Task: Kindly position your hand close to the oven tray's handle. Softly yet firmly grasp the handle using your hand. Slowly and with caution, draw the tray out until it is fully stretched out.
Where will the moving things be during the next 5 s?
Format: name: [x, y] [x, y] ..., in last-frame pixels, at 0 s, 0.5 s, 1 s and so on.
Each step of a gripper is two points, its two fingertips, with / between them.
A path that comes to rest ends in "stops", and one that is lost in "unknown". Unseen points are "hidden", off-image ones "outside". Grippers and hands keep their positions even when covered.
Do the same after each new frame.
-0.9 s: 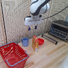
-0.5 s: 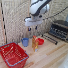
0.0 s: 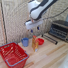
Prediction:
gripper: [38, 29]/[33, 32] [41, 29]/[36, 32] [45, 28]/[40, 32] [48, 29]/[44, 33] [51, 28]/[48, 32] [53, 26]/[49, 31] [53, 27]/[49, 31] [56, 29]/[52, 32] [60, 30]/[56, 33] [61, 31]/[57, 34] [60, 31]/[59, 33]

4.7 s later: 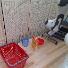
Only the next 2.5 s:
dark metal oven tray: [63, 30] [63, 30] [62, 30] [61, 31] [59, 32] [59, 32]
gripper: [61, 31]/[58, 34] [60, 31]/[60, 32] [60, 31]/[59, 32] [56, 32]/[56, 32] [54, 33]/[54, 33] [54, 32]/[53, 34]

